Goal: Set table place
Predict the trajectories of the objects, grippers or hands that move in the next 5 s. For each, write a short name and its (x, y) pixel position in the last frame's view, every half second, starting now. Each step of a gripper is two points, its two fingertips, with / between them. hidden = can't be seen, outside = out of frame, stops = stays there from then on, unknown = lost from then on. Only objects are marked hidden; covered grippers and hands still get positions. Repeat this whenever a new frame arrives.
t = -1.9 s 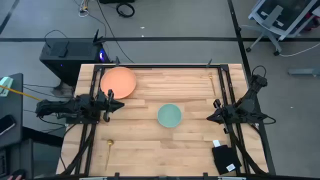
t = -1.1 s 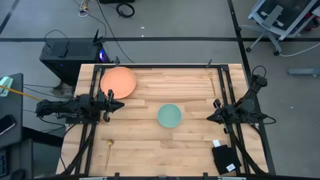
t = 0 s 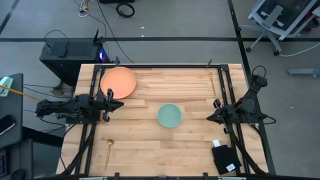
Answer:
salmon pink plate: (118, 82) (118, 82) (118, 82) (118, 82) (118, 82) (118, 82) (118, 82) (117, 84) (122, 81) (137, 89) (138, 104)
robot's left gripper: (124, 104)/(124, 105) (124, 98)/(124, 98) (123, 89)/(123, 89) (125, 89)/(125, 90) (128, 91)/(128, 91) (130, 91)/(132, 91) (130, 91)/(135, 92) (132, 92)/(133, 92) (135, 89)/(135, 89) (145, 100)/(145, 100) (140, 120)/(140, 120)
robot's right gripper: (207, 119)/(207, 118) (207, 119)/(207, 118) (207, 119)/(207, 118) (208, 117)/(208, 116) (210, 102)/(210, 102) (210, 95)/(210, 95) (206, 94)/(206, 94) (204, 92)/(204, 92) (204, 92)/(204, 92) (204, 93)/(204, 93) (204, 97)/(204, 97)

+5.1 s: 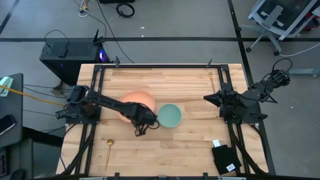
mint green bowl: (170, 116) (170, 116) (170, 116) (170, 116) (170, 116) (170, 116) (170, 116) (170, 116) (169, 113) (158, 106) (145, 106)
robot's left gripper: (140, 122)/(140, 122) (140, 128)/(140, 128) (141, 128)/(141, 130) (144, 129)/(144, 132) (147, 120)/(147, 123) (148, 114)/(149, 117) stops
robot's right gripper: (204, 98)/(204, 98) (203, 98)/(203, 98) (203, 98)/(203, 98) (203, 100)/(203, 100) (194, 99)/(194, 99) (186, 100)/(187, 98) (177, 106)/(180, 102) (175, 108)/(177, 105) (175, 106)/(175, 106) (160, 94)/(160, 94) (148, 99)/(148, 98)

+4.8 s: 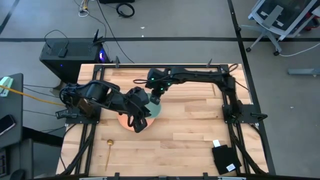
salmon pink plate: (137, 113) (137, 113) (137, 113) (137, 113) (137, 113) (137, 113) (137, 113) (137, 113) (137, 113) (146, 114) (155, 115)
mint green bowl: (149, 105) (140, 107) hidden hidden hidden hidden (137, 109) (137, 109) (137, 109) (145, 110) (154, 111)
robot's left gripper: (150, 112)/(151, 115) (149, 111)/(150, 115) (149, 112)/(150, 115) (149, 112)/(150, 114) (147, 111)/(148, 114) (140, 111)/(141, 114) (129, 110)/(130, 112) (111, 111)/(113, 112) (115, 110)/(118, 110) (121, 107)/(123, 107) (136, 106)/(138, 105)
robot's right gripper: (152, 97)/(152, 97) (144, 99)/(144, 99) (144, 101)/(144, 100) (142, 102)/(143, 100) (143, 89)/(145, 85) (169, 68)/(169, 68) (186, 78)/(186, 78) stops

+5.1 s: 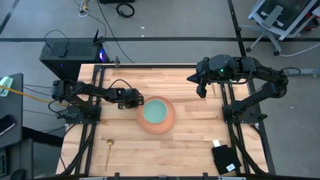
gold spoon: (109, 153) (109, 153) (109, 153) (109, 153) (109, 153) (109, 153) (109, 153) (109, 148) (111, 141) (118, 128) (135, 114)
robot's left gripper: (137, 106)/(139, 105) (130, 101)/(133, 102) (113, 132)/(115, 132) (108, 149)/(111, 149) (108, 149)/(110, 149) (109, 149)/(111, 149) (109, 150)/(111, 150) (109, 150)/(109, 150) (111, 147)/(112, 147) (121, 122)/(121, 122) (143, 108)/(144, 108)
robot's right gripper: (187, 79)/(187, 79) (191, 77)/(191, 77) (191, 80)/(191, 80) (190, 81)/(190, 81) (190, 83)/(190, 83) (191, 90)/(191, 90) stops

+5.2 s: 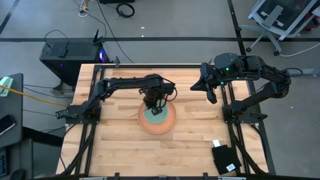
gold spoon: (141, 112) (145, 111) (150, 112) stops
robot's left gripper: (148, 109)/(148, 109) (149, 110)/(149, 110) (150, 109)/(151, 110) (155, 102)/(156, 104) (152, 92)/(152, 92) (147, 88)/(147, 88) stops
robot's right gripper: (191, 90)/(191, 90) (191, 89)/(191, 89) (191, 89)/(191, 89) (194, 86)/(194, 86) (205, 80)/(205, 80) (209, 84)/(210, 83) (207, 80)/(211, 80) (207, 80)/(211, 80) (202, 72)/(206, 73) (205, 75)/(209, 75) (207, 79)/(211, 79)

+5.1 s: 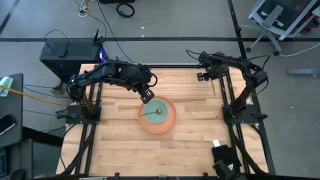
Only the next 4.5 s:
gold fork: (213, 84) (213, 84) (213, 84) (210, 84) (206, 91) (205, 91) (205, 91) (203, 92) (198, 97) (190, 110)
robot's left gripper: (149, 88)/(149, 88) (149, 87)/(149, 88) (149, 87)/(150, 88) (150, 87)/(151, 87) (151, 87)/(151, 87) (151, 87)/(152, 87) (151, 87)/(152, 87) (152, 86)/(152, 87) (152, 87)/(152, 88) (152, 95)/(152, 96)
robot's right gripper: (208, 81)/(211, 80) (209, 81)/(212, 81) (210, 82)/(213, 81) (209, 83)/(210, 83) (204, 88)/(204, 88) (203, 85)/(205, 84) (201, 89)/(204, 89) (202, 90)/(202, 90) (197, 95)/(197, 95) (187, 110)/(187, 110)

